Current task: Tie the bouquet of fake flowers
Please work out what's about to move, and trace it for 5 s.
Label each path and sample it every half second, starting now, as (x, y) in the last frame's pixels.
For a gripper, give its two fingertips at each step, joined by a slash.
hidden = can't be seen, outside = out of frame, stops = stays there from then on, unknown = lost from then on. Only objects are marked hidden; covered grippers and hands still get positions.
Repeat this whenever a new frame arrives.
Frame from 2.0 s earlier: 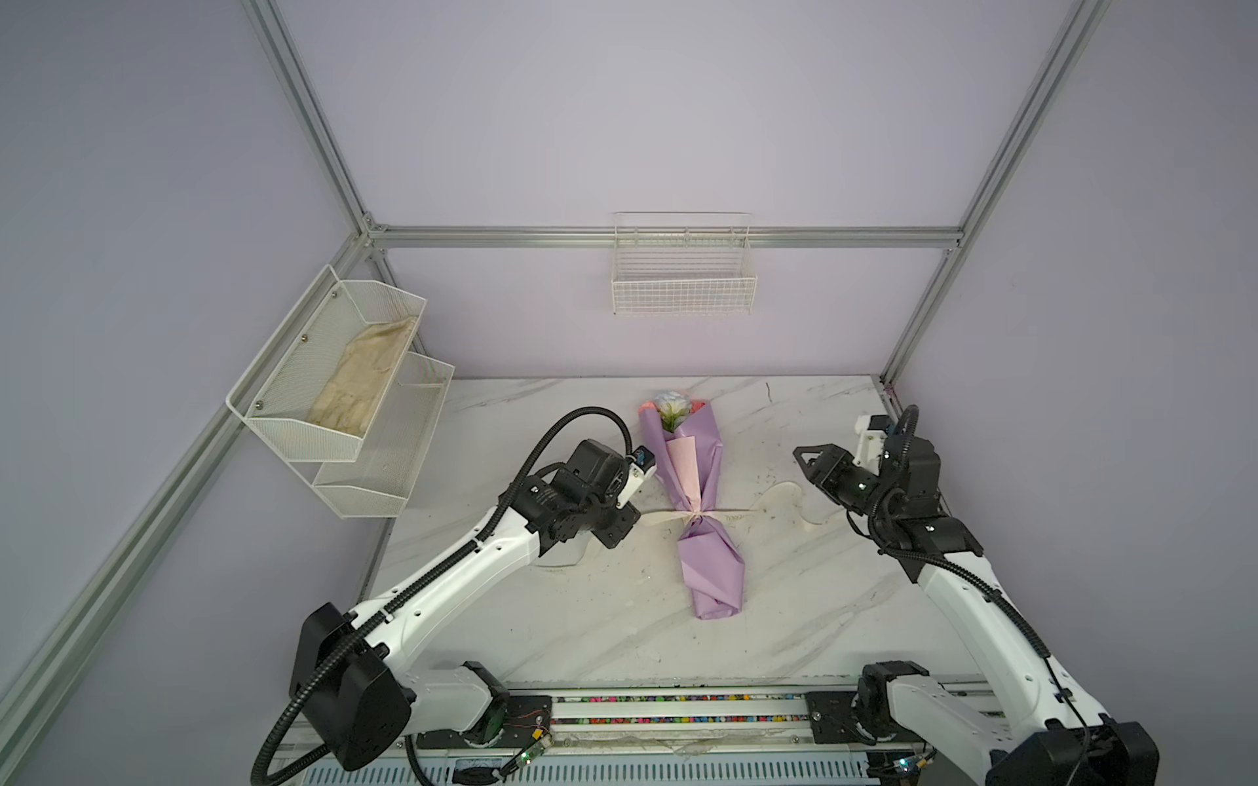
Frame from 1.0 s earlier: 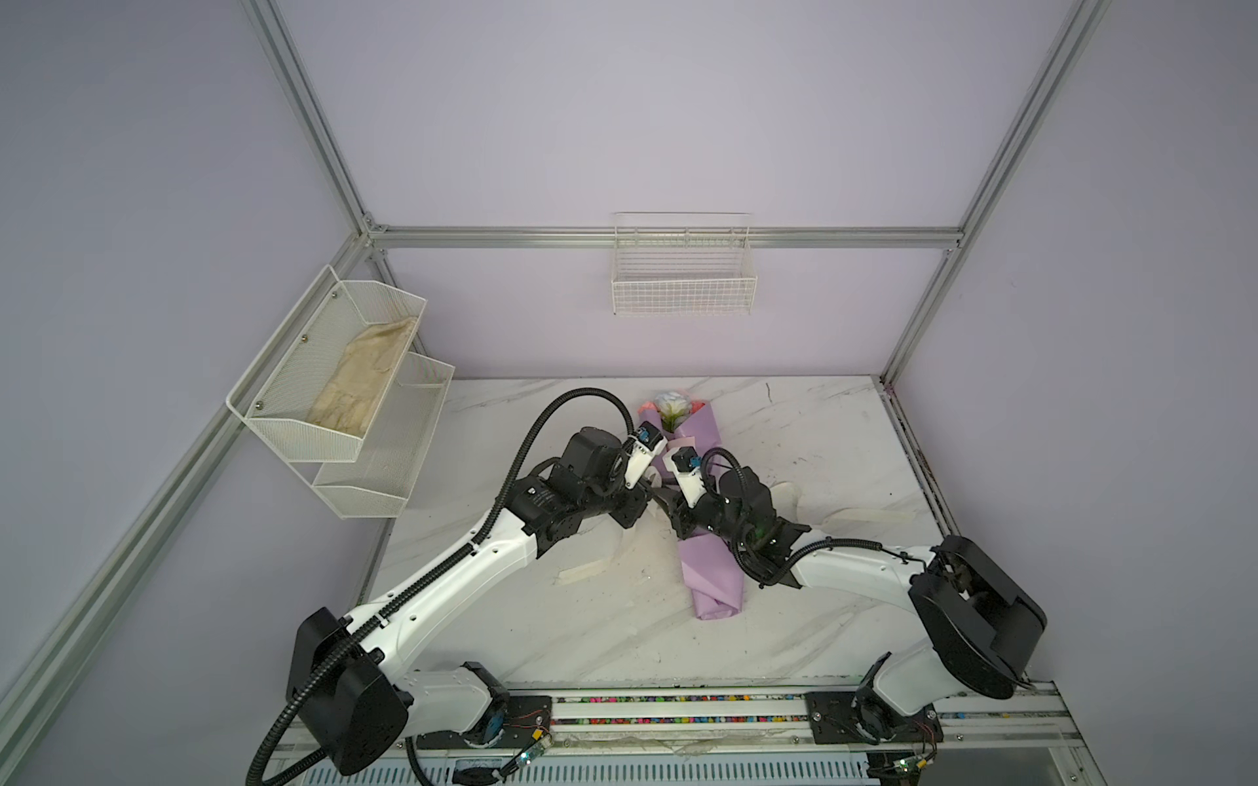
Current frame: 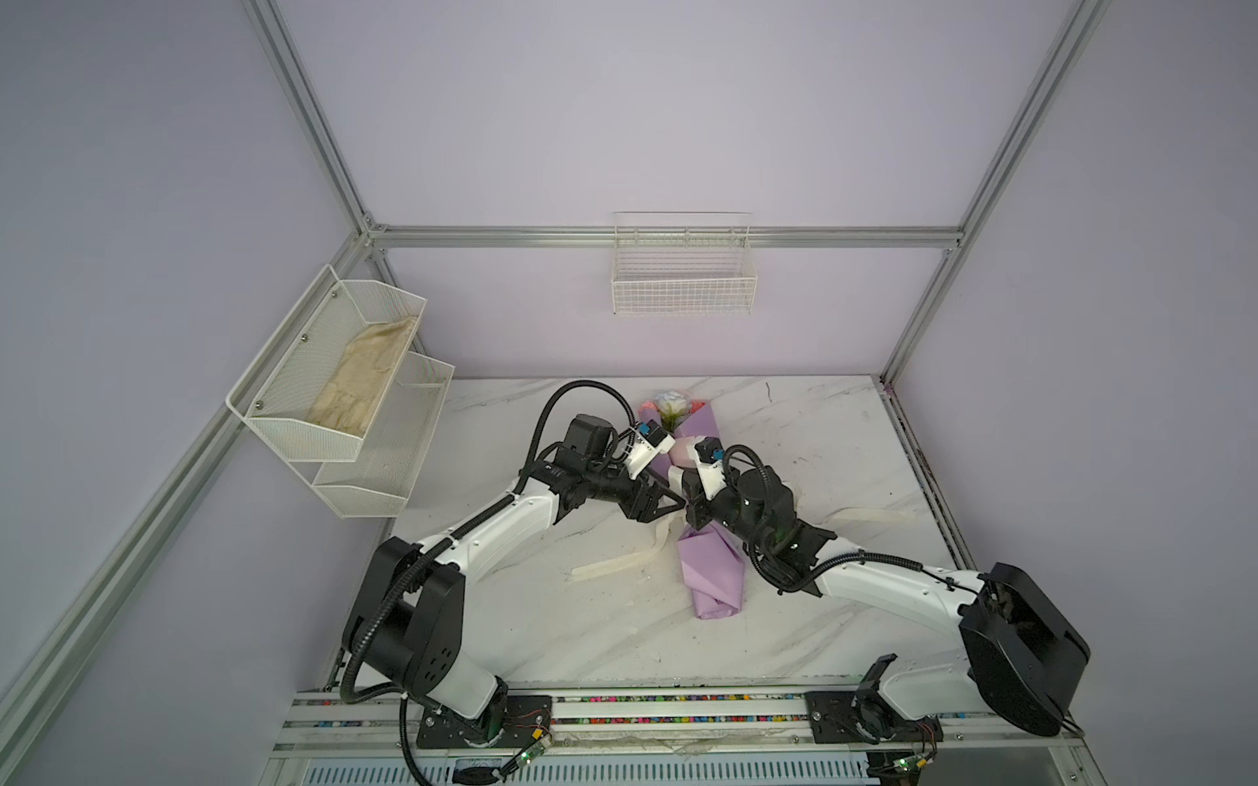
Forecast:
robot's right gripper: (673, 472)/(674, 472) (673, 471)/(674, 471) (670, 479)/(677, 473) (659, 508)/(674, 493) (660, 493)/(667, 485) (653, 498)/(662, 488) (660, 486)/(661, 485) (665, 484)/(666, 483) (665, 483)/(666, 483) (738, 456)/(758, 455) (814, 501)/(835, 517)

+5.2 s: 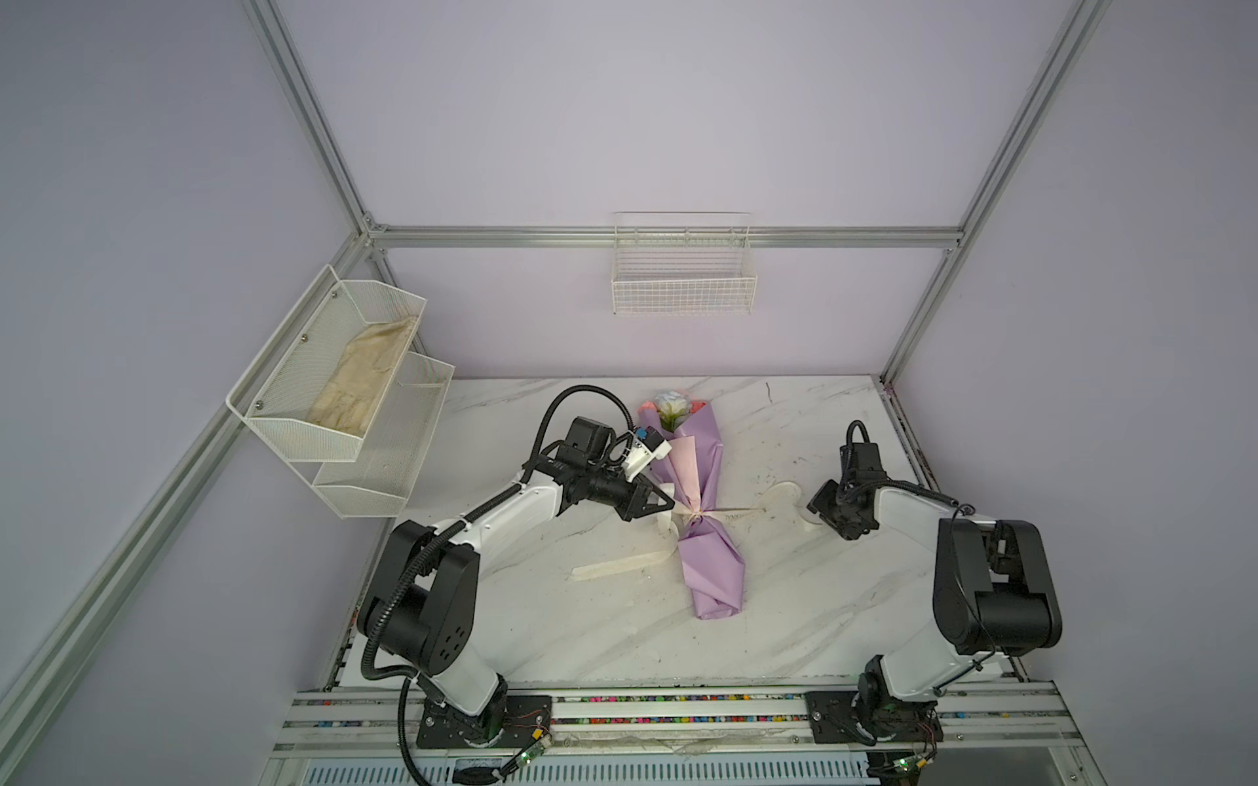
robot's left gripper: (673, 504)/(674, 505) (674, 500)/(675, 500) (680, 501)/(681, 501) (678, 499)/(678, 500) (678, 500)/(679, 501) (677, 506)/(677, 506) (678, 509)/(678, 510) (677, 512)/(678, 513) (675, 513)/(679, 517) (637, 476)/(654, 491) (606, 497)/(625, 491)
robot's right gripper: (814, 506)/(835, 523) (829, 487)/(830, 488) (695, 403)/(696, 403) (630, 439)/(649, 442) (707, 455)/(727, 464) (691, 471)/(705, 483) (670, 481)/(684, 494) (661, 495)/(671, 504) (666, 499)/(666, 499) (680, 498)/(680, 498) (680, 499)/(681, 499)

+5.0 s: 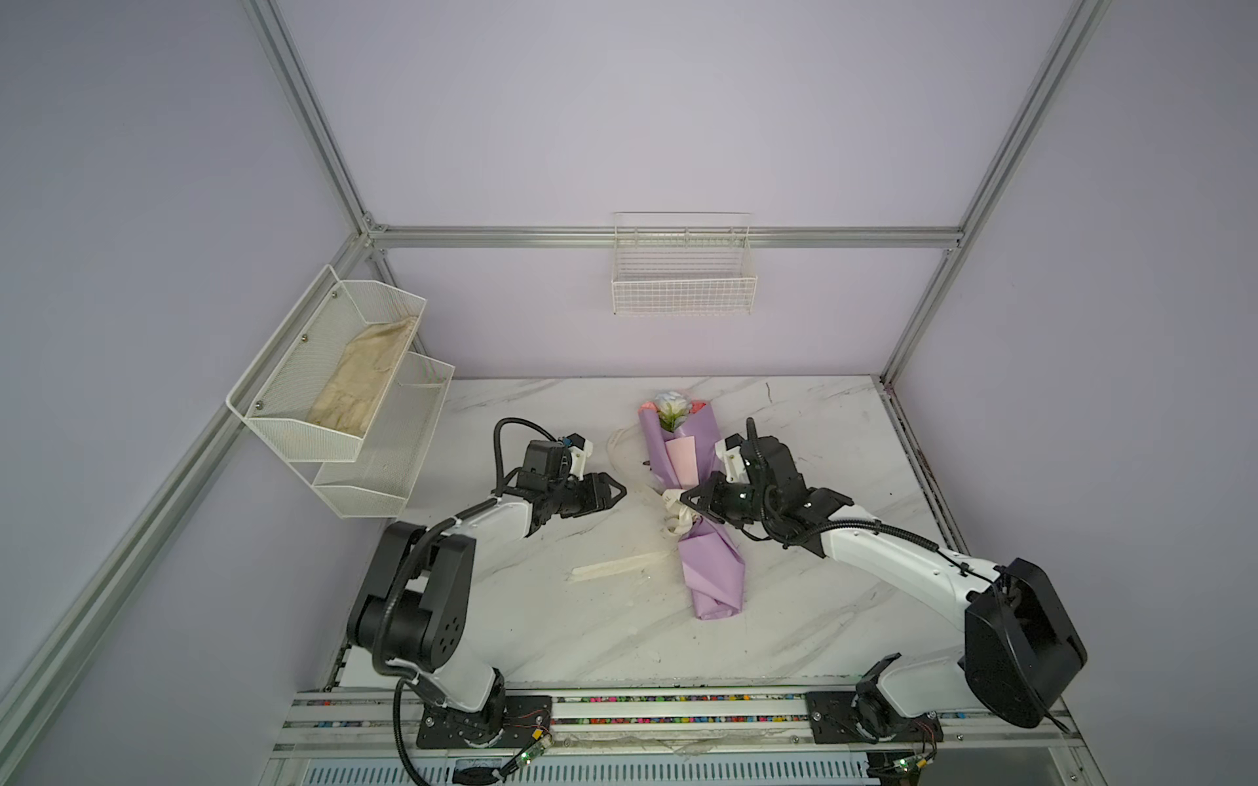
cream ribbon: (672, 523) (672, 522) (672, 521) (672, 521) (670, 520) (667, 516) (667, 515) (676, 523) (695, 530) (701, 531) (691, 529)
robot's left gripper: (606, 497)/(625, 491) (600, 465)/(622, 455) (606, 458)/(621, 453) (614, 455)/(615, 455) (604, 440)/(604, 440) (592, 462)/(593, 462) (637, 498)/(638, 499) (665, 542)/(665, 543) (755, 575)/(755, 576) (786, 540)/(791, 565) (699, 500)/(715, 523)
robot's right gripper: (680, 499)/(681, 499) (681, 497)/(682, 497) (678, 495)/(679, 495) (678, 495)/(679, 495) (679, 494)/(679, 495) (676, 489)/(676, 490) (672, 480)/(673, 481) (678, 470)/(679, 470) (678, 465)/(679, 465) (687, 467)/(688, 467) (687, 469)/(688, 470)

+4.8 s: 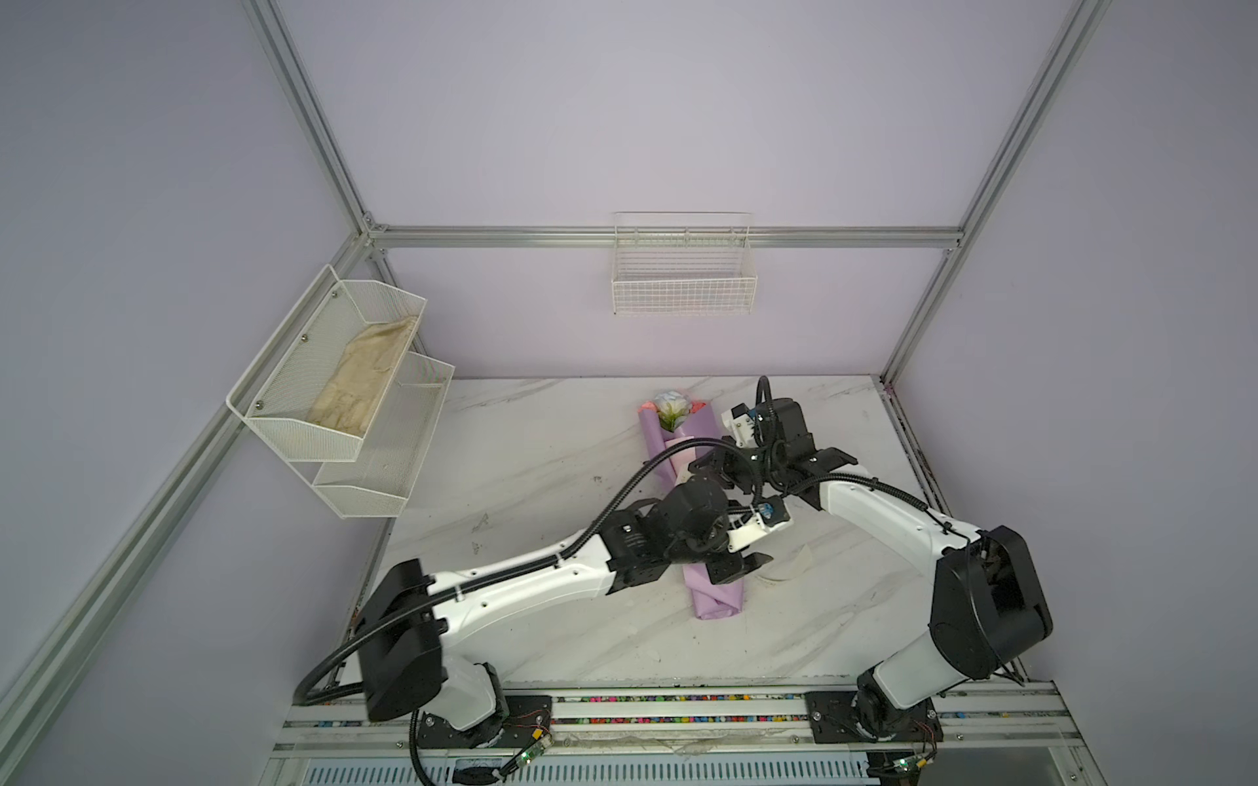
robot's left gripper: (757, 524)/(769, 558) (679, 499)/(697, 511) (690, 498)/(704, 505) (699, 493)/(699, 493) (699, 496)/(699, 496) (700, 498)/(700, 498) (694, 498)/(695, 499) (670, 505)/(671, 505) (648, 523)/(658, 524) (605, 509)/(629, 513) (684, 474)/(700, 488)
robot's right gripper: (688, 468)/(689, 469) (687, 474)/(687, 475) (686, 471)/(687, 472) (689, 474)/(695, 479) (756, 542)/(767, 561) (756, 567)/(762, 593) (768, 536)/(768, 538) (803, 486)/(804, 487) (806, 496)/(807, 497) (793, 494)/(793, 495) (790, 487)/(791, 488)

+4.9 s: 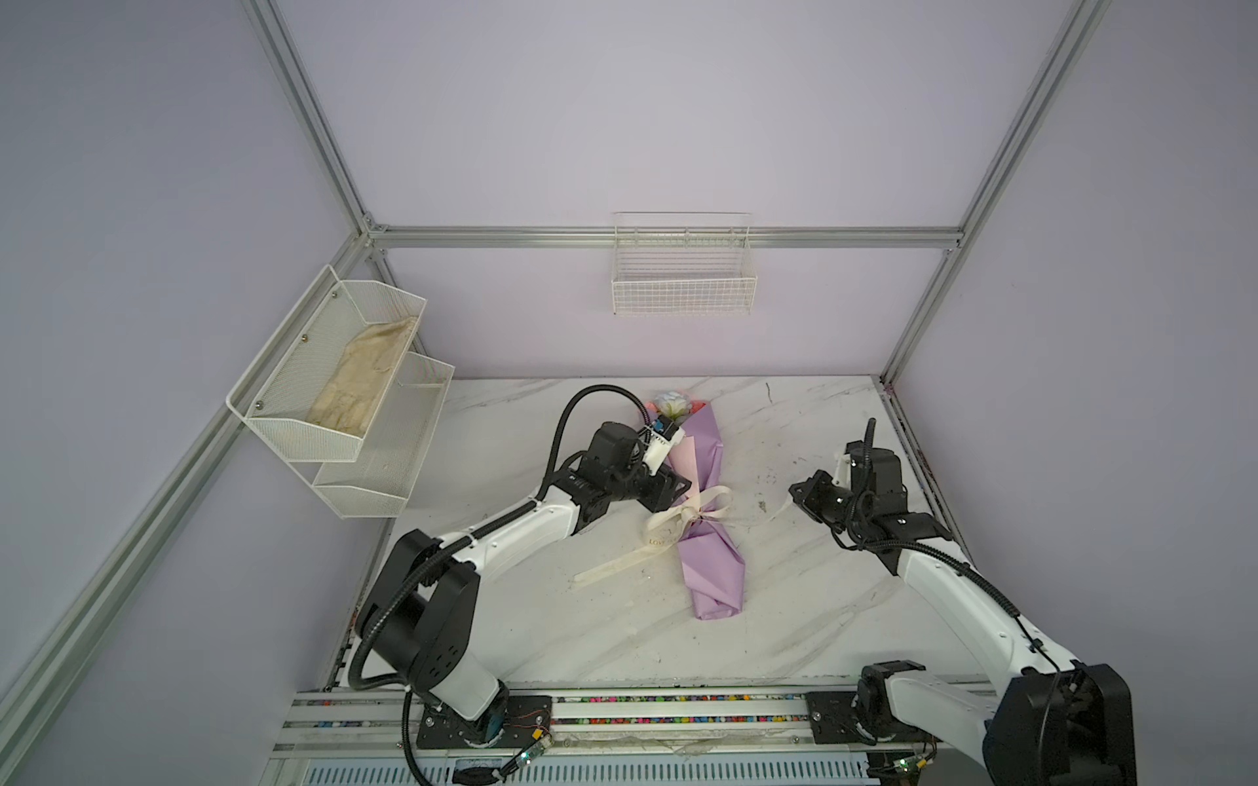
robot's left gripper: (673, 473)/(691, 486) (694, 486)/(707, 501) (697, 493)/(705, 504) (702, 502)/(702, 502) (707, 486)/(707, 487) (704, 486)/(705, 487) (715, 514)/(715, 515) (715, 522)/(716, 523) (714, 525)/(714, 526) stops
robot's right gripper: (791, 488)/(792, 489) (787, 483)/(788, 483) (784, 483)/(784, 484) (783, 484)/(784, 485) (780, 473)/(781, 474) (773, 457)/(773, 458) (766, 484)/(768, 487) (769, 491)/(781, 508) (763, 505)/(774, 529) (720, 501)/(729, 525) (720, 509)/(721, 511)

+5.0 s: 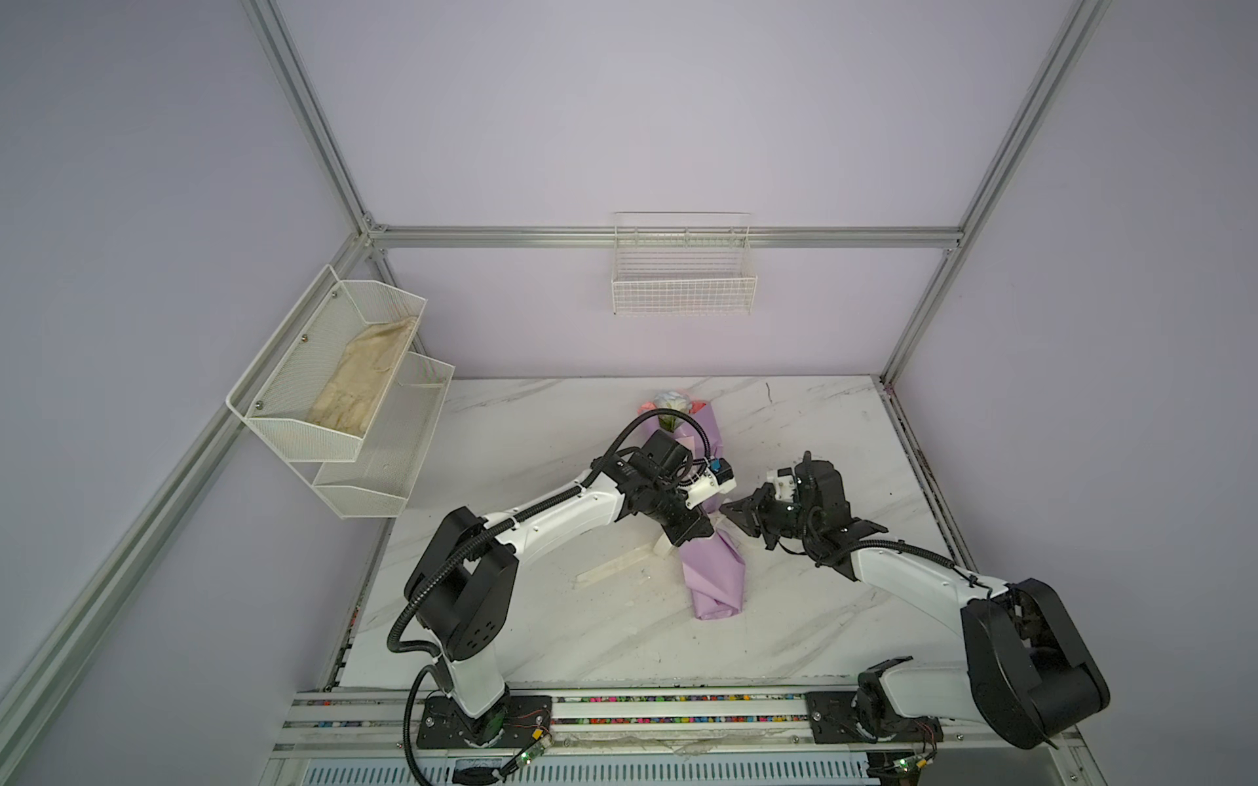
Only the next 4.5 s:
robot's left gripper: (712, 533)/(712, 534) (701, 513)/(711, 527) (712, 508)/(717, 518) (706, 519)/(710, 535) (701, 528)/(702, 531) (705, 515)/(706, 517) (708, 507)/(712, 524) (707, 521)/(711, 537) (708, 527)/(708, 528) (716, 512)/(716, 515)
robot's right gripper: (720, 509)/(721, 511) (722, 518)/(722, 519) (723, 527)/(723, 528) (722, 526)/(723, 527) (722, 526)/(723, 527) (722, 528)/(723, 529) (723, 530)/(723, 531) (722, 529)/(723, 530) (725, 532)/(725, 533) (726, 537)/(729, 541)

